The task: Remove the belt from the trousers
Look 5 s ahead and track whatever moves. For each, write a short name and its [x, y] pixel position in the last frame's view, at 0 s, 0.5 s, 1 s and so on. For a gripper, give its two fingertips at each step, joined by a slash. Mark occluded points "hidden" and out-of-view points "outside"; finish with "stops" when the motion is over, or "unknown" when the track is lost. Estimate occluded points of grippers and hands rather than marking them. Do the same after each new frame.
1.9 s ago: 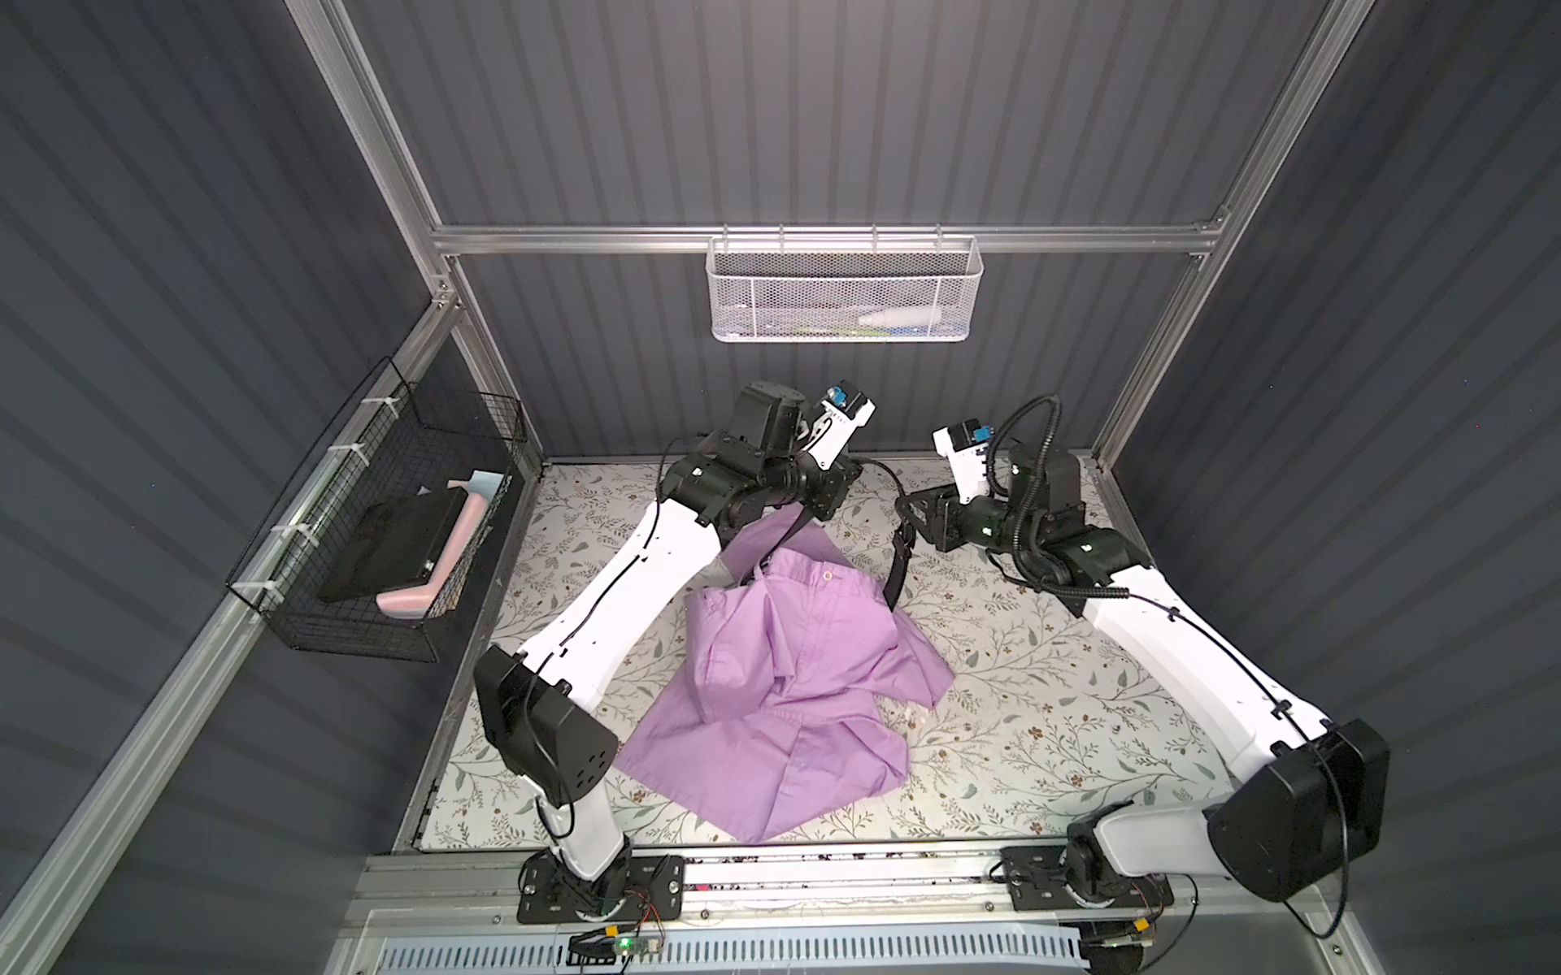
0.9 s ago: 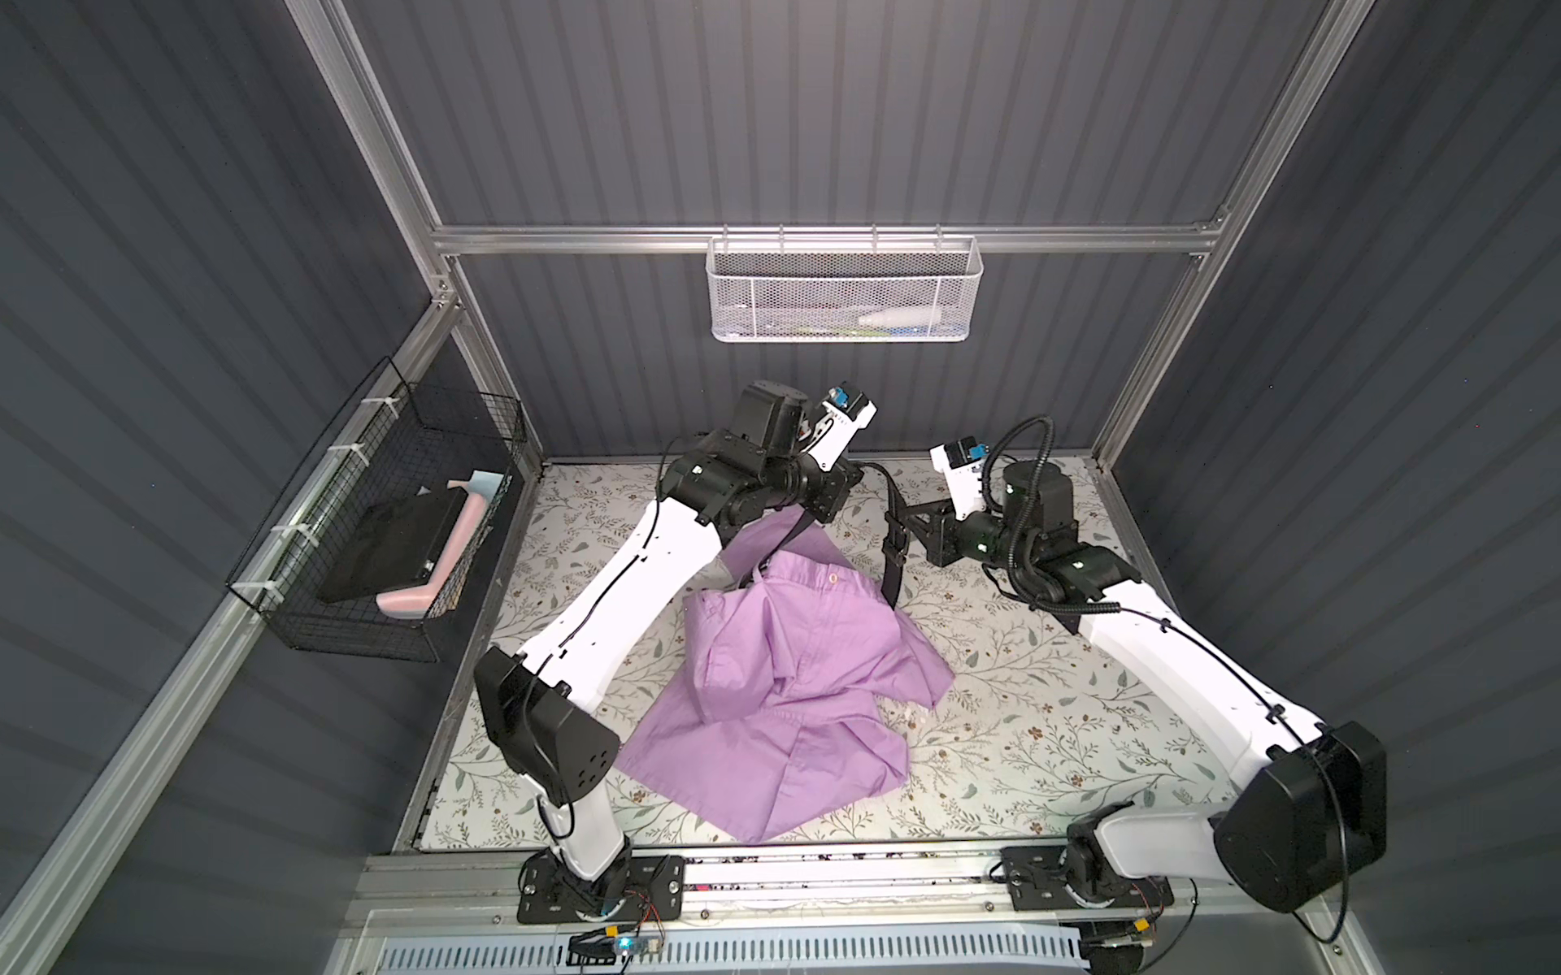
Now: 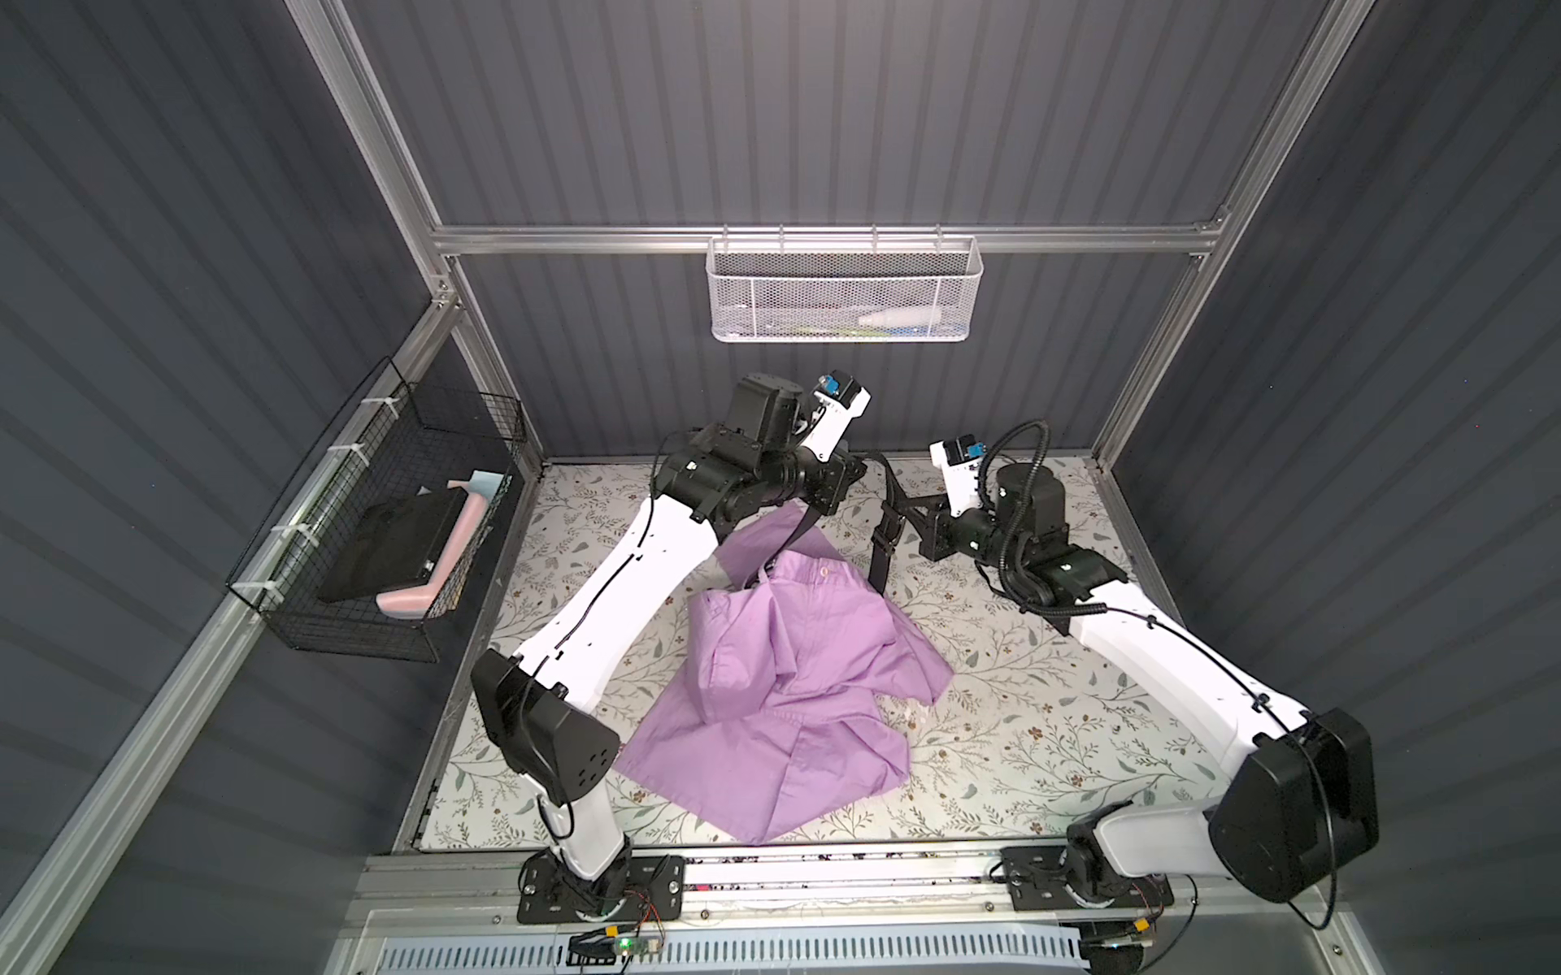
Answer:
robot's left gripper: [862, 467]/[865, 470] [851, 486]/[856, 490] [860, 472]/[888, 515] [897, 469]/[913, 512] [905, 492]/[906, 494] [897, 489]/[899, 490] [890, 482]/[891, 483] [889, 476]/[891, 477] [888, 470]/[889, 471] [883, 430]/[884, 431] [886, 438]/[887, 439]
robot's right gripper: [903, 507]/[905, 506] [916, 505]/[918, 504] [927, 512]/[929, 511] [927, 512]/[929, 512] [928, 517]/[931, 516] [923, 510]/[929, 508] [914, 505]/[918, 504] [911, 504]/[915, 503] [911, 505]/[915, 503] [923, 550]/[938, 548] [949, 533]/[974, 520]

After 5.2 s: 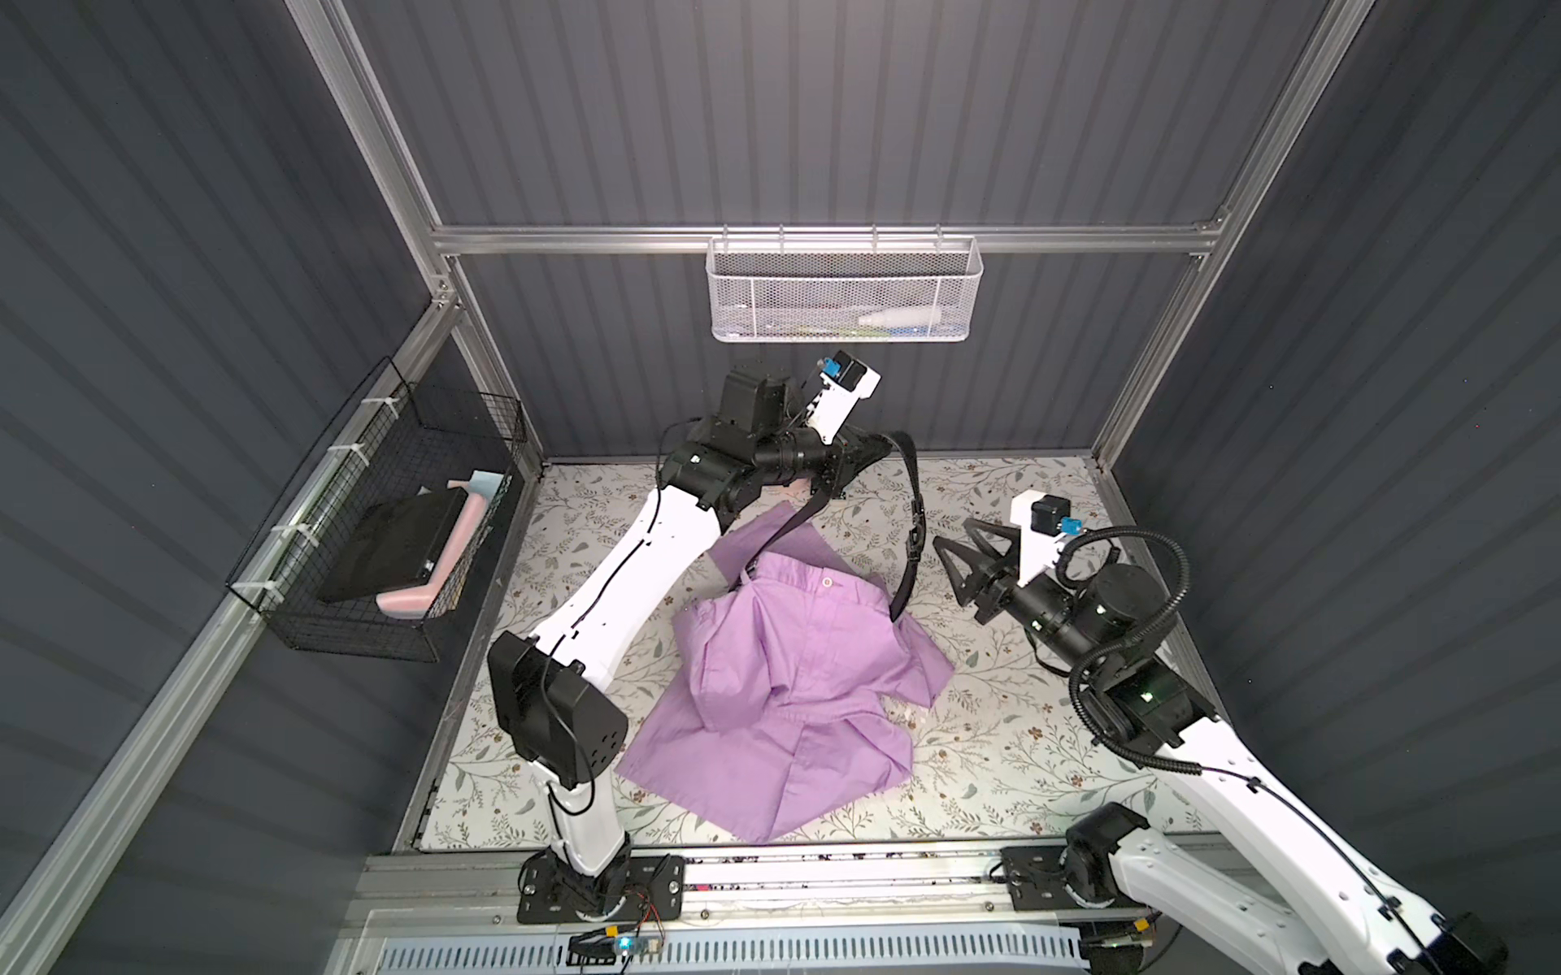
robot's left gripper: [888, 447]/[889, 448] [885, 441]/[886, 442] [872, 455]/[873, 456] [830, 481]/[860, 511] [833, 439]/[866, 481] [834, 441]/[863, 494] [877, 416]/[893, 480] [878, 474]/[879, 476] [870, 476]/[871, 478] [860, 467]/[861, 469] [854, 466]/[855, 468]
robot's right gripper: [936, 538]/[965, 521] [892, 535]/[919, 521] [916, 513]/[923, 510] [917, 490]/[926, 486] [906, 511]/[913, 507] [910, 518]/[918, 514] [917, 521]/[924, 516] [917, 519]/[926, 515] [931, 517]/[961, 504] [892, 490]/[922, 478] [883, 469]/[908, 459]

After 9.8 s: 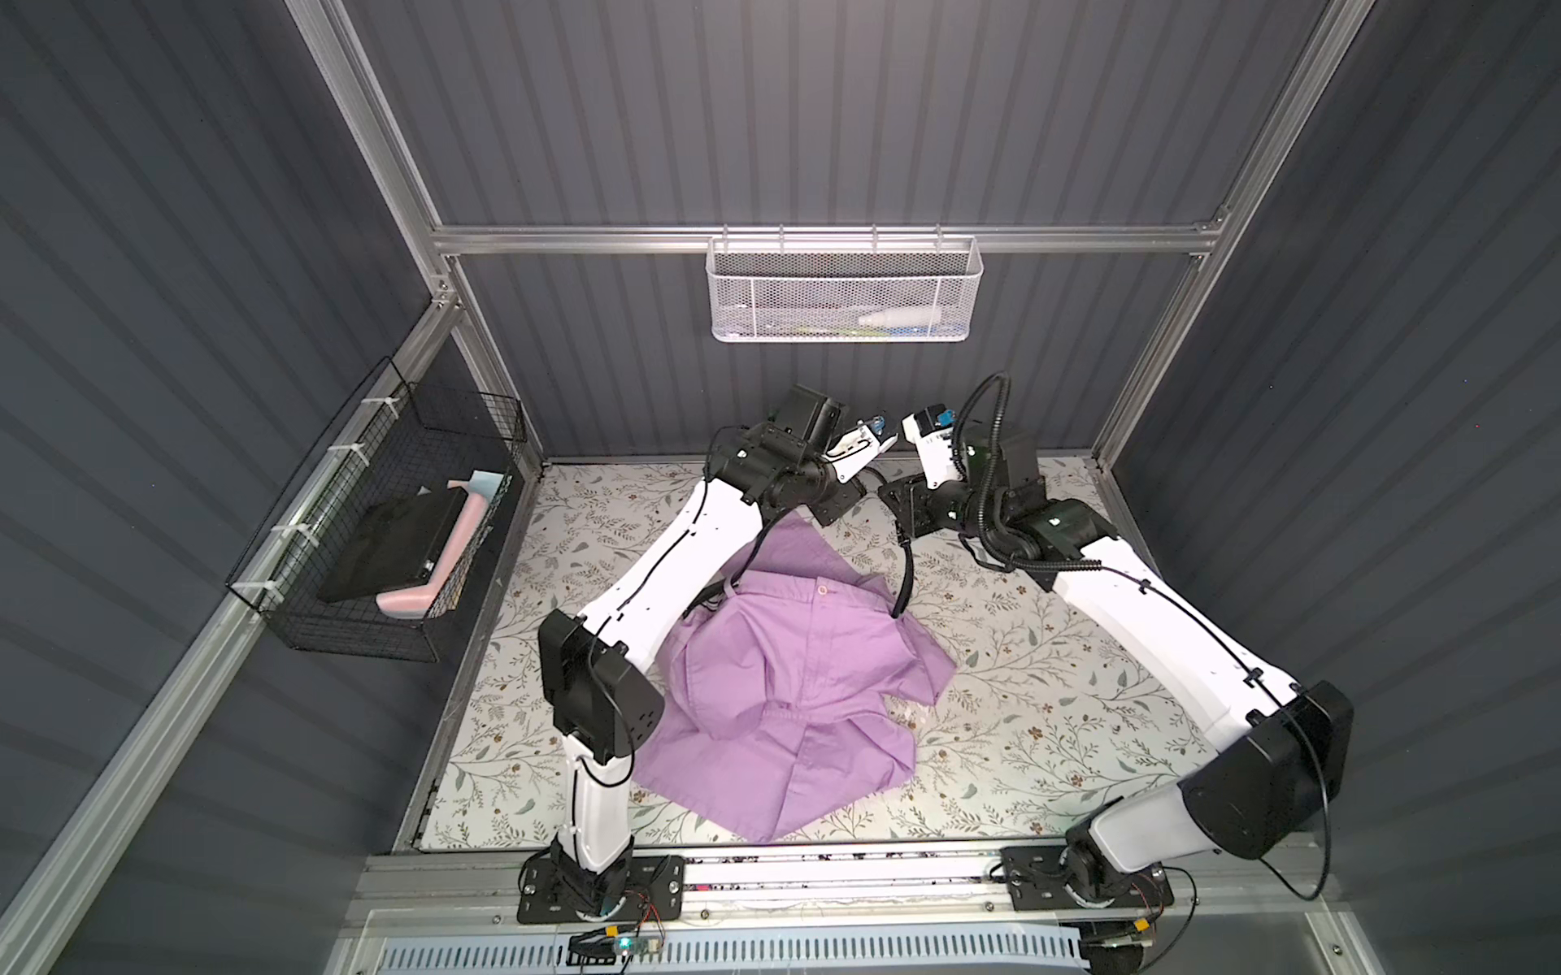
black belt: [829, 541] [829, 541] [829, 541] [823, 545] [817, 548] [813, 546] [809, 544] [806, 542] [801, 540] stops

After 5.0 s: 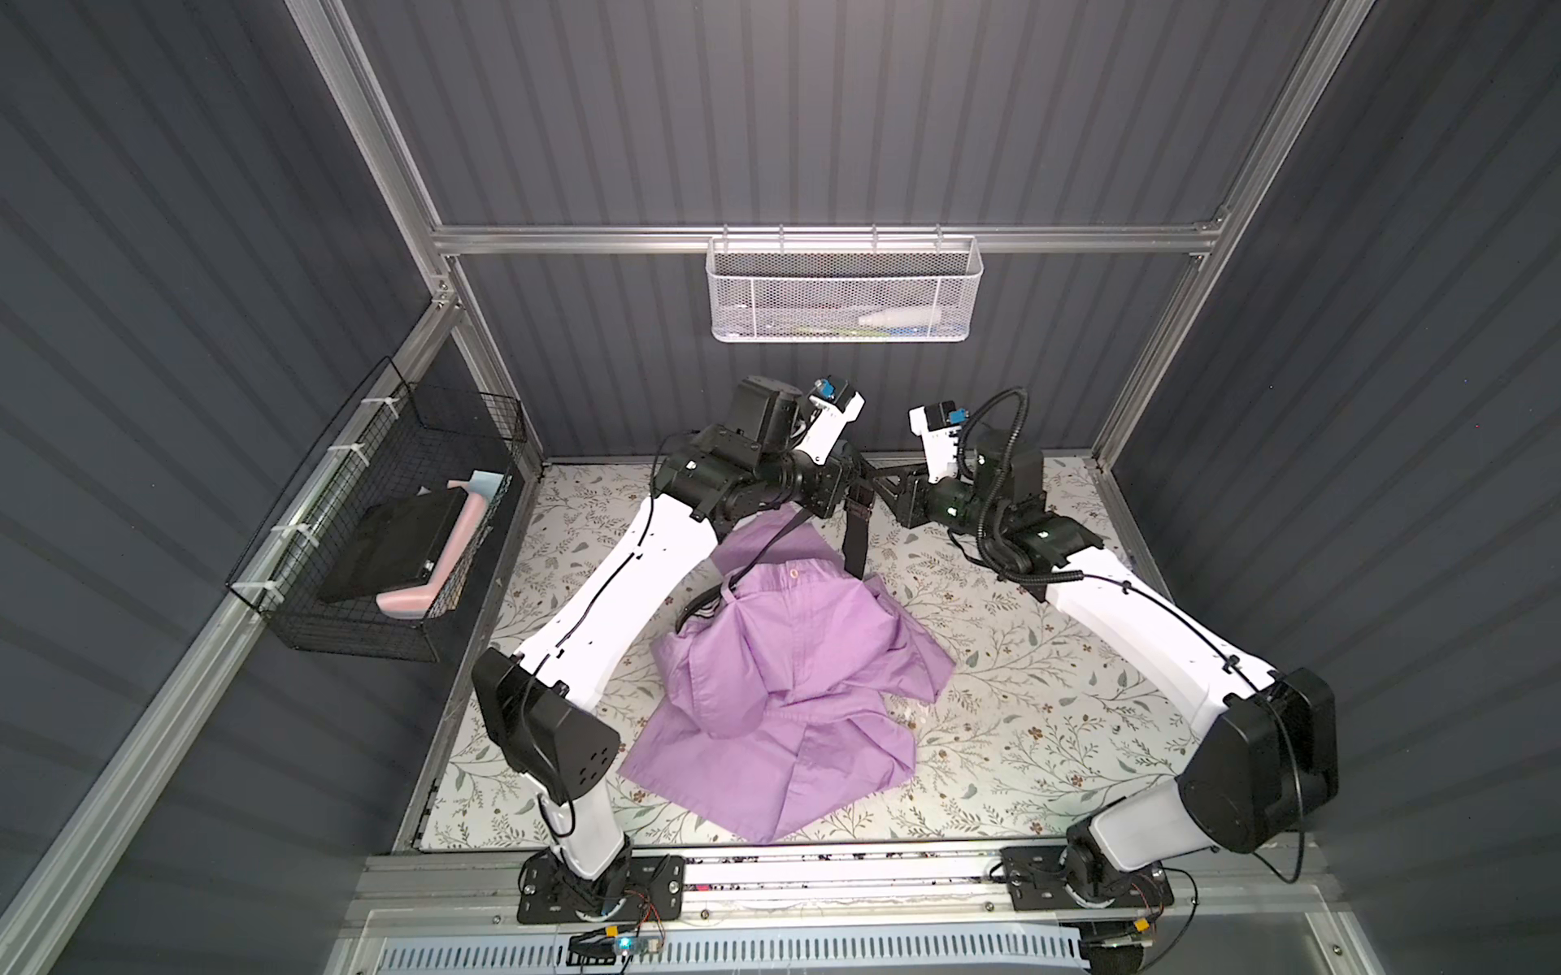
black belt: [795, 534] [812, 495] [831, 524] [842, 541] stops
robot's left gripper: [856, 472]/[858, 473] [857, 420]/[859, 421] [862, 398]/[864, 400] [850, 476]/[851, 478] stops
robot's right gripper: [872, 483]/[879, 482] [905, 535]/[915, 536] [935, 517]/[954, 514] [906, 512]/[930, 504] [897, 473]/[919, 465] [893, 477]/[913, 470] [891, 470]/[911, 462] [890, 490]/[900, 485] stops

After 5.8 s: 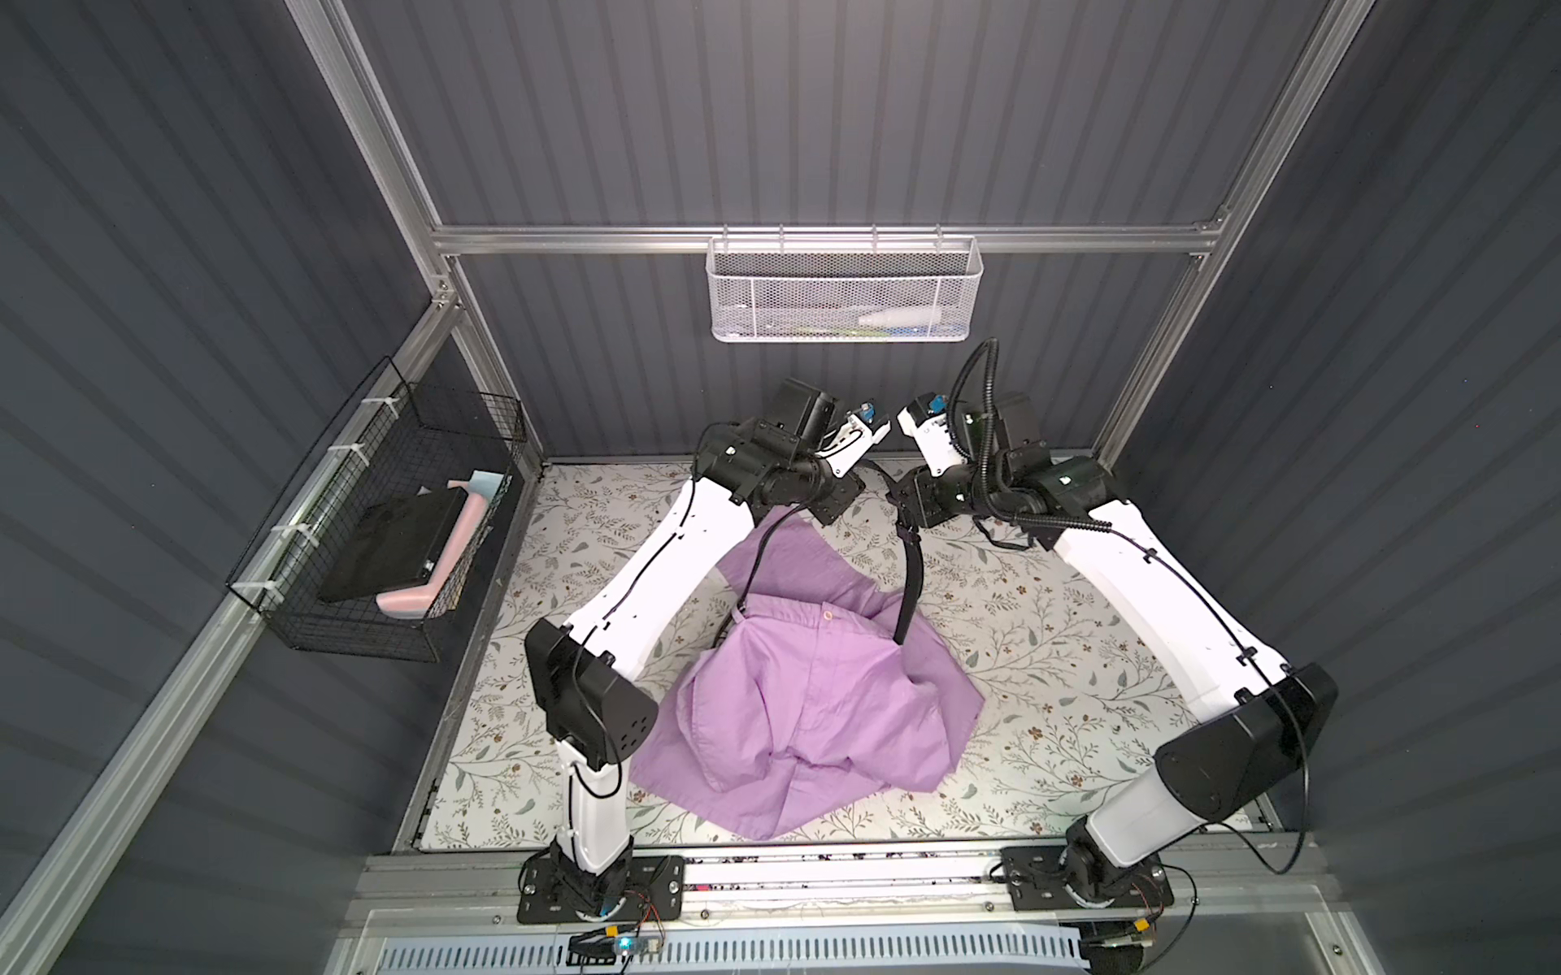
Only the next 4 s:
robot's left gripper: [848, 483]/[850, 485] [849, 486]/[850, 487] [853, 485]/[854, 486] [868, 486]/[869, 487] [866, 487]/[868, 488] [865, 488]/[867, 489] [867, 486]/[869, 487] [861, 435]/[862, 436] [845, 448]/[847, 449]
robot's right gripper: [893, 492]/[901, 488] [896, 498]/[902, 496] [898, 505]/[907, 501] [905, 500]/[911, 498] [906, 498]/[911, 497] [906, 499]/[910, 498] [909, 507]/[918, 505] [925, 548]/[942, 546] [896, 493]/[925, 475]

